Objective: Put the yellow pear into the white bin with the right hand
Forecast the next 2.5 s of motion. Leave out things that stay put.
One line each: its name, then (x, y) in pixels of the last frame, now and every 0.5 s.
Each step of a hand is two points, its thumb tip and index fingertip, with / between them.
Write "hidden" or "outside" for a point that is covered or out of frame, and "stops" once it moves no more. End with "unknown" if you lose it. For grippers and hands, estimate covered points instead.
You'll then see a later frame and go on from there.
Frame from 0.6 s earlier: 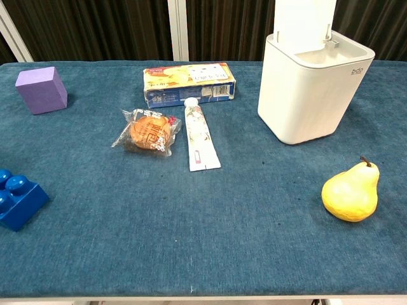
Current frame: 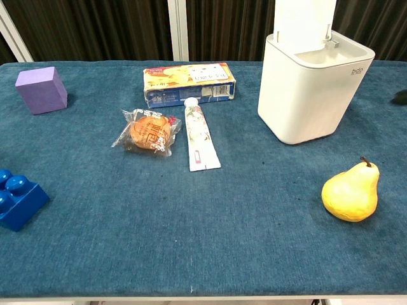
yellow pear: (351, 193) (345, 187) (350, 106) (350, 10) (321, 52) hidden
right robot hand: (406, 156)/(391, 101) (357, 212)/(316, 159) (358, 123)/(329, 97) (359, 16)/(334, 0) (335, 57)/(322, 0) outside

